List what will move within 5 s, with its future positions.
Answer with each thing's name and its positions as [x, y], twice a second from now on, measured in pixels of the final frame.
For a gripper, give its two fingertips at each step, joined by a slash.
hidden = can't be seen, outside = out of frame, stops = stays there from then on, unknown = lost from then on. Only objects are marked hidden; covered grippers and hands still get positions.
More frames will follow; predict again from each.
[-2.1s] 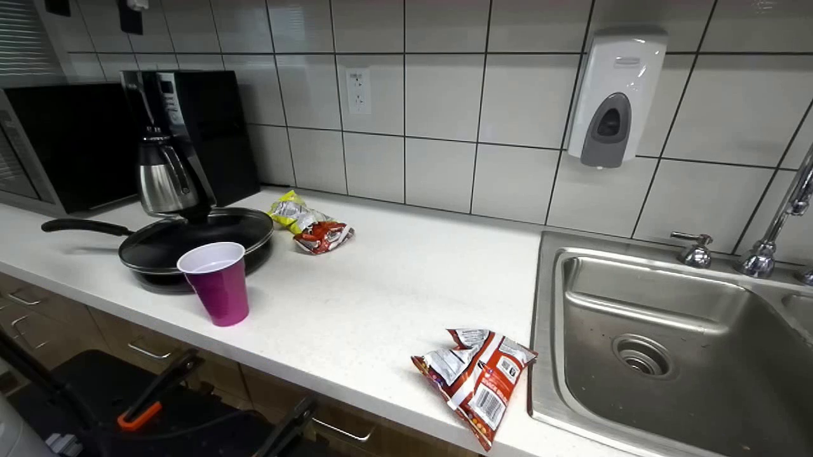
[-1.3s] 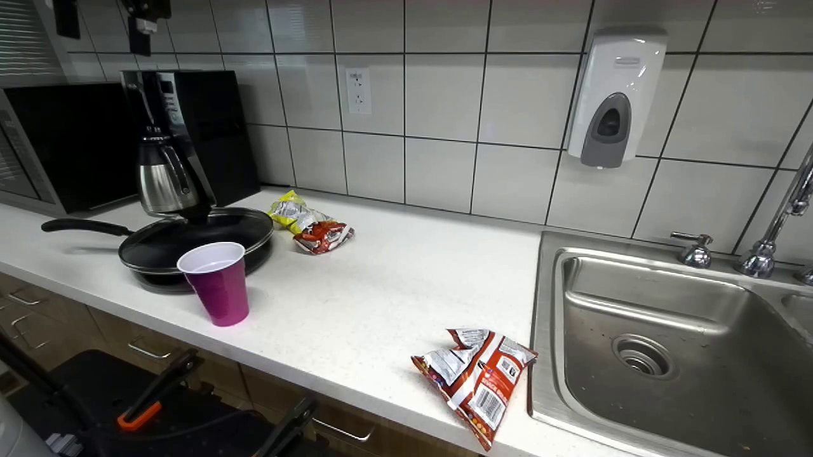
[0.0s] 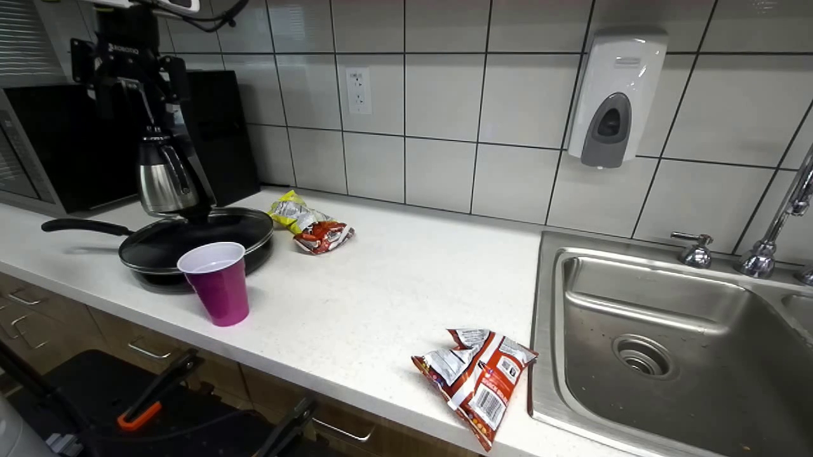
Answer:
glass lid with black knob: [197, 236] [197, 236] [197, 236] [197, 236] [197, 236] [197, 236] [197, 236] [197, 236] [196, 233] [193, 223] [190, 213]
gripper: [170, 127]/[111, 118] [186, 149]/[133, 142] [192, 170]/[143, 164] [195, 190]/[150, 186] [201, 201]/[158, 197] [207, 210]/[165, 207] [211, 216]/[170, 213] [212, 219]/[184, 217] [212, 218]/[184, 217] [208, 209]/[180, 208] [205, 193]/[177, 192]

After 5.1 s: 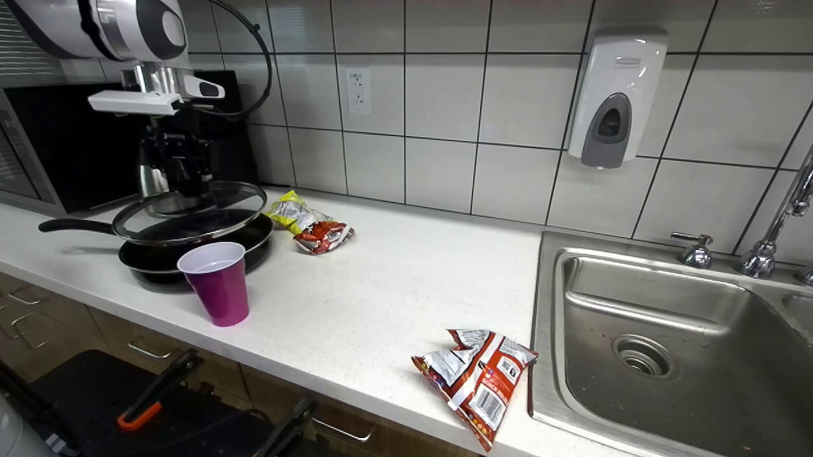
glass lid with black knob: [189, 212] [208, 207] [235, 206] [263, 207] [286, 206] [309, 206] [328, 211] [352, 221] [372, 228] [390, 234] [391, 248]
gripper: [205, 192]/[177, 190] [218, 184]/[190, 183] [249, 184]/[222, 183] [278, 185]/[251, 183] [300, 185]/[274, 183] [321, 184]/[296, 181] [340, 190]/[315, 186] [364, 202]/[339, 195] [388, 209]/[363, 201] [399, 214]/[375, 205] [401, 230]/[377, 220]

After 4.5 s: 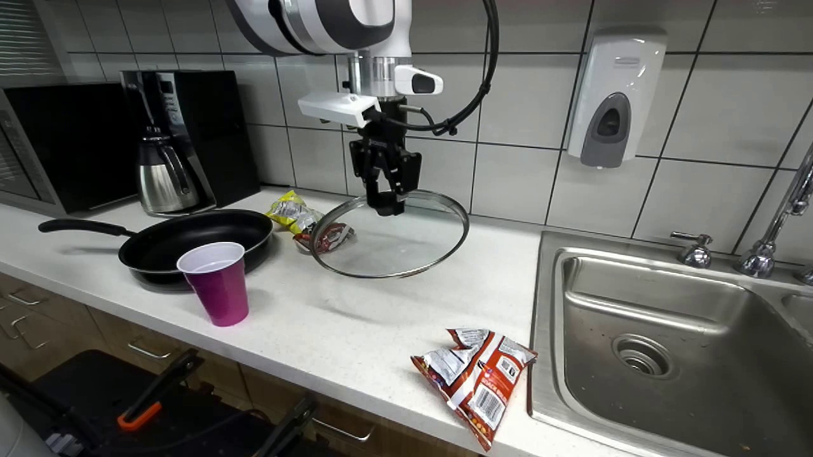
glass lid with black knob: [390, 234] [391, 247] [393, 260] [393, 267] [393, 273] [394, 279] stops
gripper: [399, 213]/[374, 205] [401, 229]/[377, 220] [402, 242]/[379, 232] [404, 251]/[383, 240] [403, 257]/[382, 246] [404, 262]/[383, 250] [403, 264]/[383, 251] [403, 264]/[383, 251] [409, 257]/[380, 239] [405, 244]/[374, 227] [387, 241]/[355, 223]

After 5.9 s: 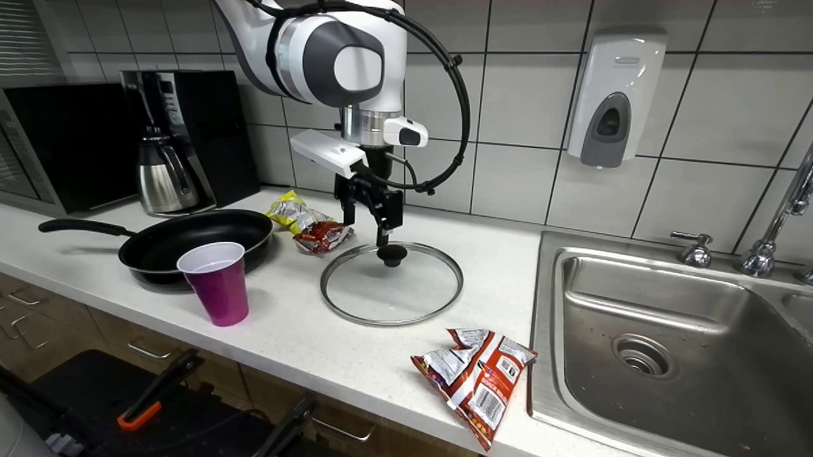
gripper: [383, 245]/[350, 227] [390, 248]/[357, 230] [412, 255]/[378, 237] [439, 272]/[401, 251] [464, 290]/[420, 265] [481, 319]/[429, 289] [486, 341]/[431, 307] [489, 356]/[440, 317] [495, 370]/[447, 328] [501, 373]/[459, 335] [487, 361]/[472, 349]

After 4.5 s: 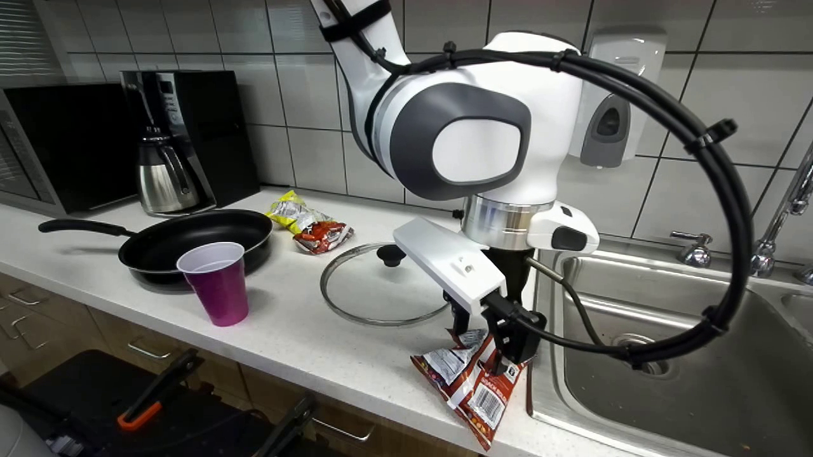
red and white chip bag: [476, 380] [472, 375] [468, 370] [454, 347] [434, 313] [414, 279] [389, 248] [361, 224] [331, 211] [302, 204] [273, 201]
gripper: [500, 373]/[460, 337] [486, 360]/[473, 349] [480, 352]/[479, 351] [477, 333]/[476, 333] [459, 306]/[458, 305] [424, 262]/[424, 262] [392, 228]/[392, 227] [366, 207]/[365, 207] [334, 195]/[334, 195] [304, 188]/[304, 188] [277, 186]/[277, 186]

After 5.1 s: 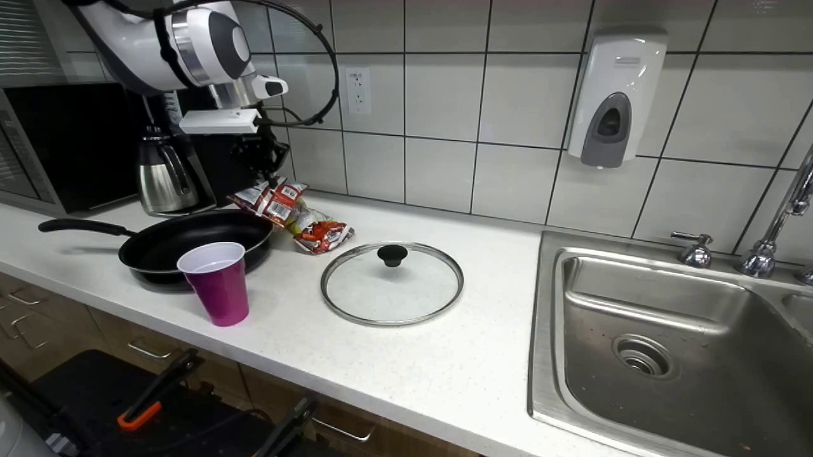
red and white chip bag: [269, 201] [242, 202] [213, 209] [214, 222] [214, 228] [211, 231] [207, 232] stops
gripper: [274, 187]/[273, 187] [247, 189]/[246, 189] [219, 195]/[218, 195] [217, 211]/[217, 211] [217, 218]/[216, 218] [213, 223]/[213, 223] [207, 225]/[207, 225] [213, 226]/[201, 226] [228, 217]/[194, 215] [242, 205]/[203, 203] [262, 199]/[224, 194]

